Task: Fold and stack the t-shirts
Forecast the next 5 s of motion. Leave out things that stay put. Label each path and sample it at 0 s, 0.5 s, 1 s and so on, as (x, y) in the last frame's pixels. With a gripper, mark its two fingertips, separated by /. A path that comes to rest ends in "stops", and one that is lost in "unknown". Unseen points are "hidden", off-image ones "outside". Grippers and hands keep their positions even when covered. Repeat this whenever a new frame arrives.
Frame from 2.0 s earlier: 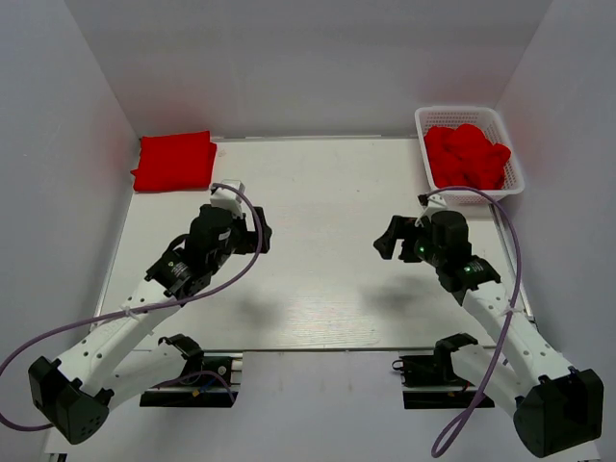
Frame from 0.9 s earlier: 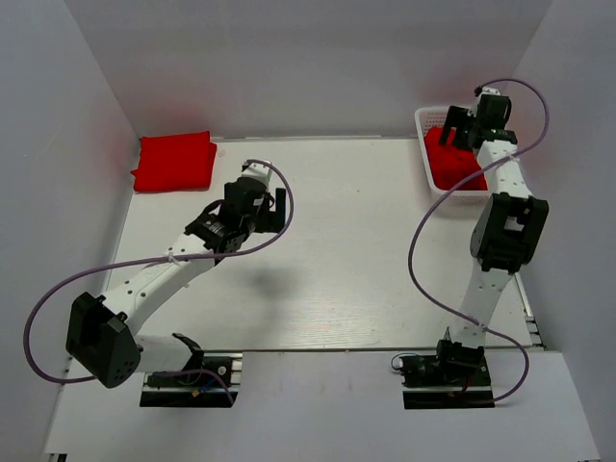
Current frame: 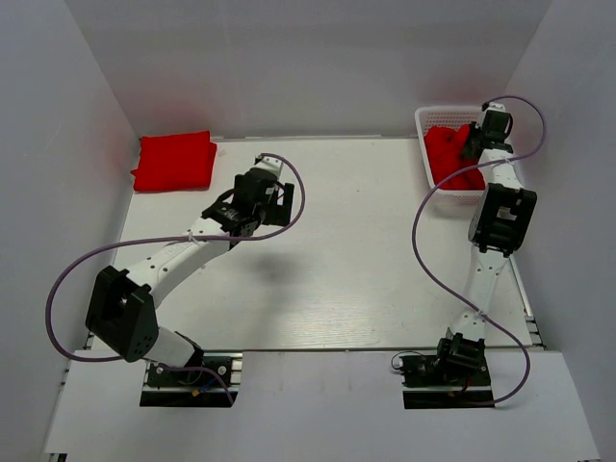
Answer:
red t-shirt: (469, 158) (471, 154) (472, 151) (470, 153) (466, 156) (466, 156) (466, 157) (478, 144) (492, 127) (471, 83) (362, 161)
robot's left gripper: (253, 205)/(284, 211) (252, 201)/(284, 207) (251, 200)/(283, 205) (251, 199)/(283, 204) (250, 199)/(282, 204) (251, 200)/(283, 206) (250, 202)/(282, 208) (250, 203)/(282, 209) (248, 202)/(281, 206) (237, 205)/(270, 205) (221, 222)/(256, 219)
robot's right gripper: (466, 150)/(471, 151) (477, 143)/(477, 143) (495, 116)/(495, 116) (494, 113)/(495, 113) (480, 140)/(483, 141) (468, 141)/(494, 146) (464, 173)/(491, 179) (479, 169)/(479, 169) (541, 61)/(541, 61) (518, 2)/(518, 2) (370, 110)/(370, 110)

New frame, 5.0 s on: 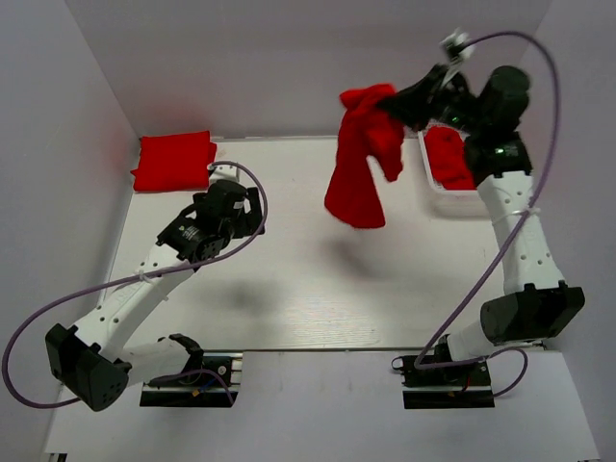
red t-shirt: (363, 159) (324, 228) (313, 248) (313, 248) (313, 248) (311, 242) (307, 189) (316, 206) (324, 226) (313, 233) (305, 230)
robot's left gripper: (222, 222)/(257, 219) (218, 228)/(252, 224) (237, 256)/(269, 258) (248, 268)/(278, 269) (258, 271)/(275, 271) (262, 246)/(262, 246) (192, 140)/(192, 140) (69, 118)/(69, 118) (110, 117)/(110, 117) (224, 195)/(224, 195) (211, 178)/(232, 173)
robot's right gripper: (379, 99)/(379, 99) (333, 226)/(353, 221) (356, 214)/(383, 206) (350, 256)/(375, 248) (340, 268)/(359, 261) (369, 237)/(369, 237) (443, 141)/(443, 141) (565, 115)/(565, 115) (515, 136)/(515, 136) (399, 202)/(399, 202) (384, 168)/(406, 168)

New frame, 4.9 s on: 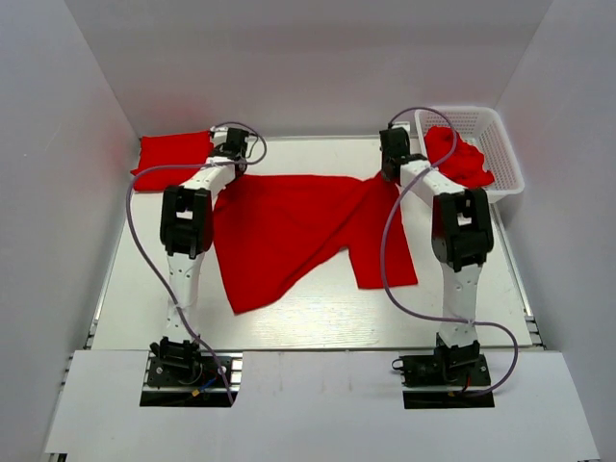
red t-shirt: (304, 231) (306, 226) (306, 226) (306, 226) (306, 226) (306, 226) (306, 226) (306, 226) (306, 226) (308, 214) (322, 194)
robot's left gripper: (220, 180)/(224, 179) (210, 161)/(238, 157) (207, 212)/(237, 205) (218, 297)/(246, 286) (229, 310)/(251, 302) (240, 304)/(245, 302) (247, 296)/(247, 296) (245, 296)/(245, 296) (243, 297)/(243, 297) (241, 287)/(241, 287) (220, 183)/(220, 183)
robot's right gripper: (392, 174)/(399, 174) (381, 161)/(409, 160) (393, 205)/(423, 207) (397, 229)/(427, 235) (401, 234)/(431, 241) (401, 236)/(430, 244) (399, 247)/(428, 255) (399, 263)/(426, 273) (408, 258)/(418, 262) (408, 256)/(408, 256) (437, 151)/(437, 151)

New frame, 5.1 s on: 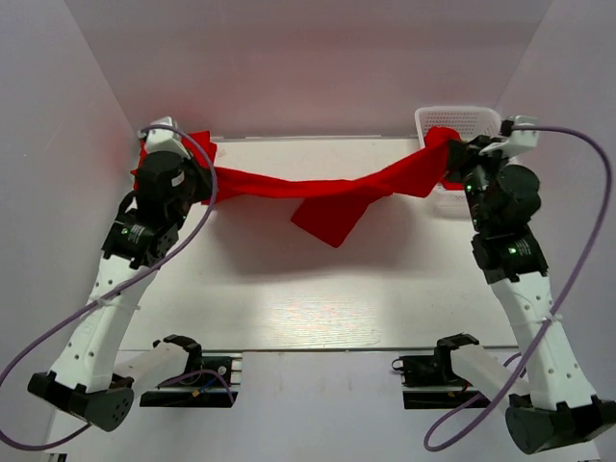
red t-shirt: (327, 191) (326, 191) (324, 212) (334, 254) (328, 272) (321, 266) (319, 267) (317, 275) (318, 284) stops
robot's left gripper: (209, 170)/(209, 170) (166, 141)/(166, 141) (71, 124)/(71, 124) (153, 110)/(153, 110) (231, 193)/(231, 193) (236, 183)/(236, 183) (229, 183)/(229, 183) (223, 195)/(223, 195) (214, 212)/(214, 212) (209, 227)/(209, 227) (185, 235)/(213, 223)
robot's right gripper: (452, 138)/(452, 138) (525, 103)/(525, 103) outside (582, 66)/(582, 66) (414, 153)/(414, 153) (391, 154)/(391, 154) (398, 164)/(398, 164) (411, 205)/(411, 205) (411, 236)/(411, 236) (406, 266)/(406, 266) (389, 271)/(415, 281)

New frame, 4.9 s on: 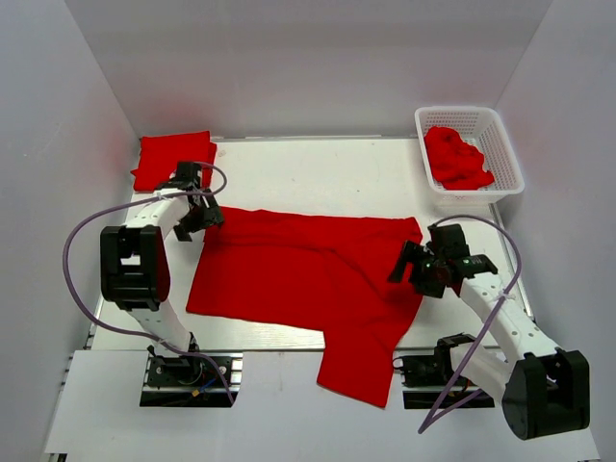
red t-shirt: (318, 288) (318, 288) (318, 288) (322, 276) (322, 255) (322, 243) stops
robot's left gripper: (191, 239)/(216, 228) (196, 213)/(223, 200) (220, 213)/(243, 201) (209, 215)/(232, 201) (212, 195)/(233, 180) (199, 205)/(225, 191) (190, 284)/(217, 267) (196, 292)/(220, 275) (213, 273)/(213, 273) (213, 277)/(213, 277) (212, 281)/(212, 281)
robot's right gripper: (389, 279)/(415, 290) (379, 241)/(405, 249) (369, 233)/(393, 242) (373, 215)/(397, 225) (371, 183)/(395, 189) (378, 192)/(405, 191) (381, 228)/(411, 225) (385, 235)/(415, 233) (387, 237)/(417, 235) (375, 270)/(403, 268) (371, 320)/(401, 323)

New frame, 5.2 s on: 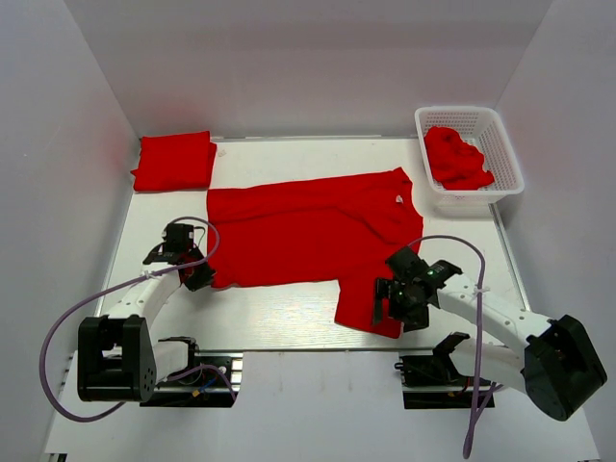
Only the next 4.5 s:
red t-shirt: (322, 243) (322, 243) (317, 237) (314, 227) (316, 217) (316, 213) stops
robot's left gripper: (212, 281)/(212, 281) (211, 281)/(211, 281) (213, 271)/(213, 271) (215, 250)/(215, 250) (206, 233)/(206, 233) (206, 215)/(206, 215) (207, 205)/(207, 205) (209, 208)/(209, 208) (193, 197)/(217, 182) (219, 198)/(243, 187)
robot's right gripper: (373, 324)/(403, 329) (382, 325)/(382, 325) (381, 285)/(381, 285) (380, 228)/(380, 228) (385, 192)/(385, 192) (390, 183)/(390, 183) (388, 177)/(388, 177) (384, 175)/(384, 175) (370, 161)/(396, 164) (364, 200)/(389, 205)

